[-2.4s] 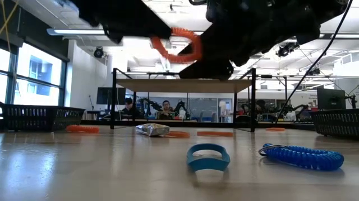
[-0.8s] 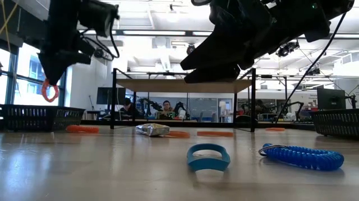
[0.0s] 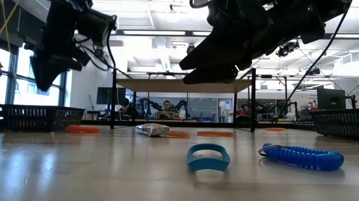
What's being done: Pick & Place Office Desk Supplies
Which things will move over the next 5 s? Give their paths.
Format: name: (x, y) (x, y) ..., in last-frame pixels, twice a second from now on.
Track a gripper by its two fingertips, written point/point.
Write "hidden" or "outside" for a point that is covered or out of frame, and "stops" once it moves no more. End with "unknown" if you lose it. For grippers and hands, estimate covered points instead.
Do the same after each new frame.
silver and yellow snack packet: (153, 130) (153, 130) (153, 130) (153, 130) (153, 130) (153, 130) (153, 130) (149, 130) (149, 130) (146, 130) (138, 129)
robot's left gripper: (40, 87)/(43, 90) (69, 74)/(70, 75) (80, 74)/(80, 71) (127, 76)/(111, 75) (146, 110)/(123, 106) (157, 111)/(137, 107) (158, 121)/(142, 116) (156, 127)/(139, 125) (155, 136)/(140, 138) (151, 137)/(140, 140) (134, 120)/(130, 120)
robot's right gripper: (181, 67)/(183, 80) (182, 66)/(184, 80) (182, 65)/(184, 79) (182, 66)/(184, 80) (187, 67)/(187, 82) (196, 65)/(196, 85) (195, 64)/(196, 85) (196, 64)/(197, 85) (197, 64)/(198, 85) stops

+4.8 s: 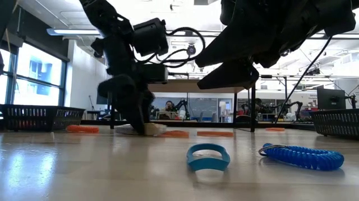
silver and yellow snack packet: (141, 130) (135, 129) (135, 129) (135, 129) (135, 129) (135, 129) (127, 122) (90, 90) hidden hidden hidden
robot's left gripper: (146, 134)/(140, 135) (124, 95)/(120, 94) (145, 90)/(142, 89) (141, 103)/(130, 102) (136, 130)/(124, 136) (129, 138)/(120, 143) (119, 148)/(111, 152) (108, 114)/(107, 113) (2, 45)/(3, 39) outside outside
robot's right gripper: (197, 65)/(198, 86) (196, 65)/(197, 84) (195, 67)/(197, 85) (195, 67)/(197, 86) (197, 70)/(198, 88) (197, 70)/(198, 88) (198, 71)/(199, 89) (198, 71)/(199, 89) (192, 75)/(194, 88) (176, 50)/(178, 63) (166, 46)/(172, 58)

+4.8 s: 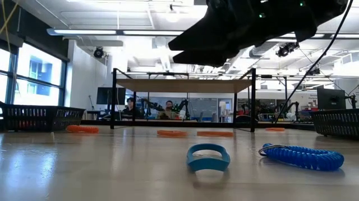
orange spiral coil bracelet: (82, 129) (82, 129) (82, 129) (82, 129) (82, 129) (82, 129) (82, 129) (82, 129) (82, 129) (82, 129) (80, 116)
robot's left gripper: outside outside outside outside (73, 26)/(73, 12) (92, 63)/(94, 61) (90, 102)/(94, 103) (87, 113)/(90, 116) (84, 125)/(87, 128) (78, 132)/(81, 134) (82, 129)/(82, 129)

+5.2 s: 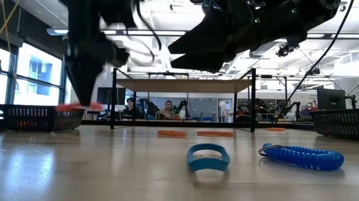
orange spiral coil bracelet: (79, 107) (54, 56) (56, 87) (53, 95) (49, 102) (43, 123) stops
robot's left gripper: (84, 107)/(84, 107) (61, 57)/(61, 57) (56, 86)/(56, 86) (59, 95)/(61, 94) (51, 95)/(55, 95) (46, 94)/(56, 94) (62, 73)/(70, 69) (63, 62)/(62, 52) (75, 84)/(69, 76) (87, 86)/(84, 79) (81, 85)/(76, 78)
robot's right gripper: (169, 50)/(171, 64) (169, 50)/(171, 64) (169, 50)/(171, 64) (169, 50)/(171, 64) (169, 50)/(171, 64) (169, 50)/(171, 64) (177, 56)/(176, 68) (208, 49)/(210, 52) (213, 57)/(214, 61) (220, 107)/(222, 110) (215, 136)/(214, 129)

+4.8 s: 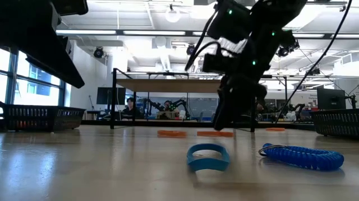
orange silicone wristband: (215, 134) (215, 134) (215, 134) (215, 134) (259, 93) (339, 73) (347, 98) (343, 118) (342, 129) stops
robot's left gripper: (81, 85)/(76, 78) (81, 85)/(76, 78) (81, 87)/(76, 81) (81, 99)/(76, 95) (82, 98)/(76, 94) (82, 98)/(76, 94) (79, 97)/(70, 94) (95, 101)/(89, 99) (94, 111)/(84, 111) (102, 113)/(92, 112) (108, 107)/(97, 104)
robot's right gripper: (216, 129)/(214, 124) (214, 137)/(216, 135) (220, 145)/(221, 142) (218, 140)/(218, 140) (251, 88)/(251, 88) (334, 66)/(334, 66) (351, 101)/(351, 101) (342, 109)/(342, 109) (341, 113)/(349, 111) (288, 31)/(290, 43) outside

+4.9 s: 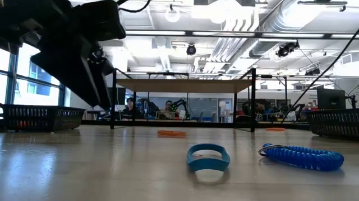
purple bracelet: hidden hidden hidden hidden hidden hidden hidden hidden (317, 105) (236, 21) (201, 10)
robot's left gripper: (106, 109)/(94, 106) (103, 108)/(91, 103) (75, 106)/(55, 98) (68, 104)/(45, 95) (68, 104)/(45, 95) (72, 103)/(50, 94) (72, 103)/(50, 94) (72, 102)/(51, 93) (81, 99)/(62, 89) (161, 25)/outside (182, 13)/outside
robot's right gripper: outside outside outside outside/(347, 50) outside outside outside outside (314, 100)/(314, 100) (221, 14)/(221, 14) (199, 7)/(199, 7)

